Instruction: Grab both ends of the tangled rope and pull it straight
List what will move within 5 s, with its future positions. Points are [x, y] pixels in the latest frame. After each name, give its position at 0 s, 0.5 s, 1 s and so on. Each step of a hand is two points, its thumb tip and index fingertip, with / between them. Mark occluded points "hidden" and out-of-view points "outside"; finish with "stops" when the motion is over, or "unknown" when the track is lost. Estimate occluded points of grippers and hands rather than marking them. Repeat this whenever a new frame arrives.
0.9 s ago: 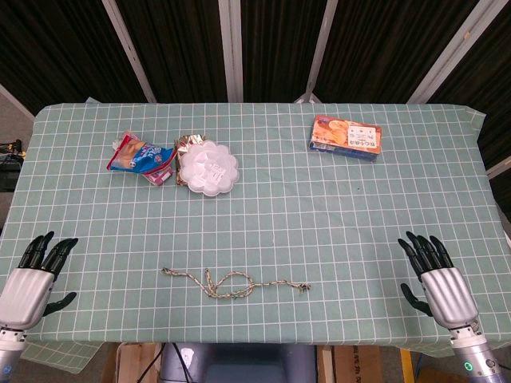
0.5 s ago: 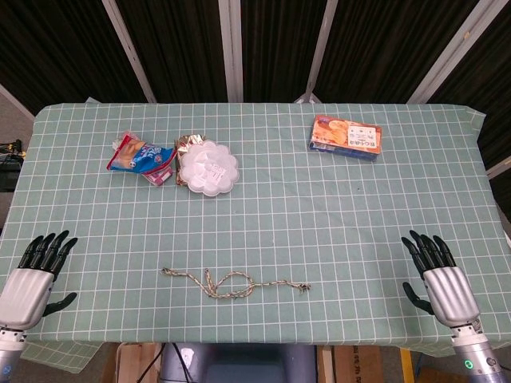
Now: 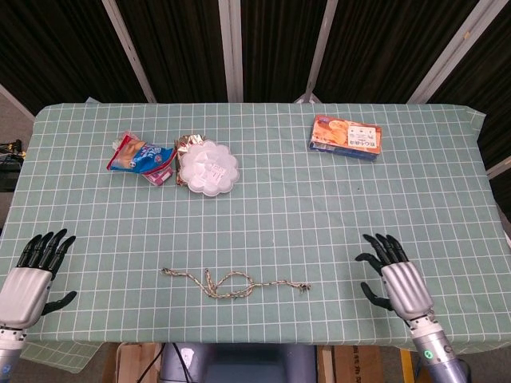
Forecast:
braided beige rope: [233, 285] [233, 285] [233, 285] [233, 285] [233, 285] [234, 285] [235, 284] [238, 284] [241, 284] stops
left robot hand: [75, 293]/[74, 237] [75, 292]/[74, 236] [75, 291]/[74, 236] [76, 291]/[75, 235] [77, 291]/[76, 235] [87, 290]/[90, 236] [137, 276]/[144, 247] [181, 280]/[186, 266] [194, 278]/[196, 272] stops
right robot hand: [363, 284]/[357, 259] [311, 292]/[307, 278] [299, 293]/[295, 280] [298, 290]/[295, 278] [299, 290]/[299, 283] [301, 290]/[301, 285] [305, 288]/[305, 282] [309, 285]/[310, 280] [311, 283]/[313, 279] stops

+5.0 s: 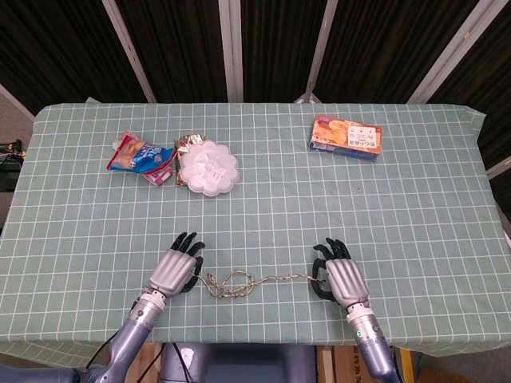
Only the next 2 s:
braided beige rope: [244, 283] [247, 275] [258, 256] [265, 247] [269, 248]
left robot hand: [196, 277]/[197, 273] [180, 267]/[182, 262] [148, 255]/[150, 250] [128, 252]/[129, 247] [125, 255]/[126, 250]
right robot hand: [314, 282]/[315, 277] [328, 271]/[328, 266] [368, 249]/[370, 244] [397, 241]/[398, 236] [407, 245]/[409, 240]

